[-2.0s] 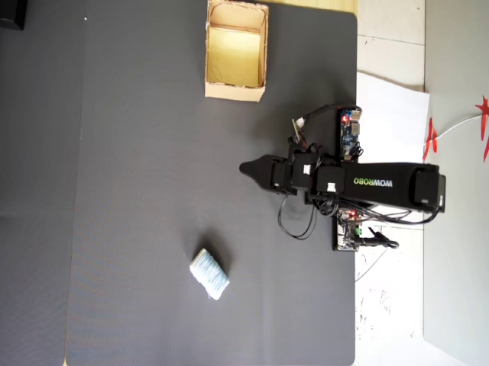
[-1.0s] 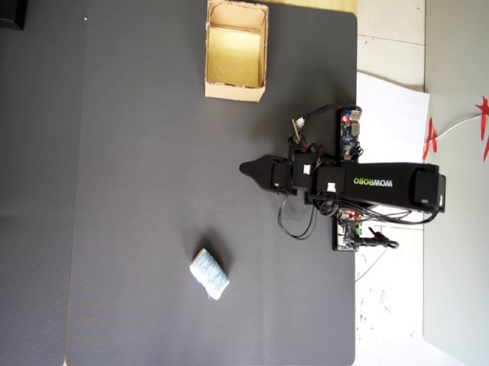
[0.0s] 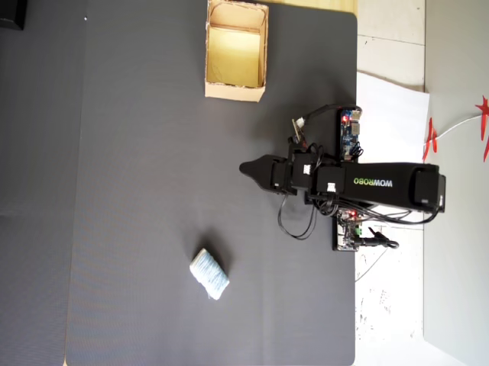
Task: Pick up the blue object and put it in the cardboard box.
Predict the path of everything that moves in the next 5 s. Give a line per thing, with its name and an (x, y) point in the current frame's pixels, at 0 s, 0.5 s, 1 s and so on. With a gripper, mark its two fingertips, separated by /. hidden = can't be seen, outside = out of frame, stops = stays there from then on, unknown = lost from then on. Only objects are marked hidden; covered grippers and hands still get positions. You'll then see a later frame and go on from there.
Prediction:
black robot gripper: (240, 168)/(243, 169) (240, 168)/(243, 169) (240, 168)/(243, 169) (240, 168)/(243, 169) (240, 168)/(243, 169) (239, 182)/(242, 182) (241, 208)/(244, 208) (242, 230)/(248, 228) (239, 249)/(248, 245) (217, 264)/(236, 256) (196, 279)/(224, 267)

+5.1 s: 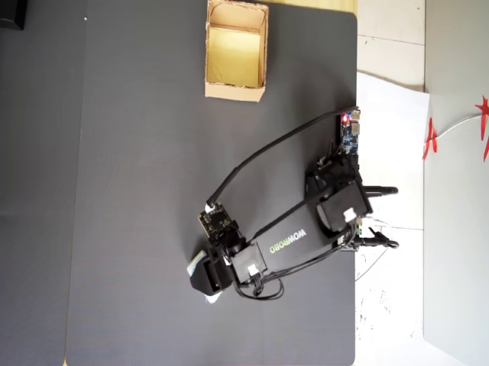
light blue yarn spool: (206, 277) (206, 277) (207, 262) (227, 215) (228, 162) (238, 91) (230, 57) (226, 42) stops
black robot gripper: (192, 282)/(222, 269) (196, 280)/(218, 270) (193, 264)/(213, 258) (214, 210)/(228, 210) (219, 150)/(231, 158) (235, 71)/(244, 101) (238, 42)/(243, 75) (233, 45)/(237, 76) (224, 70)/(229, 96) (227, 111)/(233, 129) (232, 155)/(240, 166)

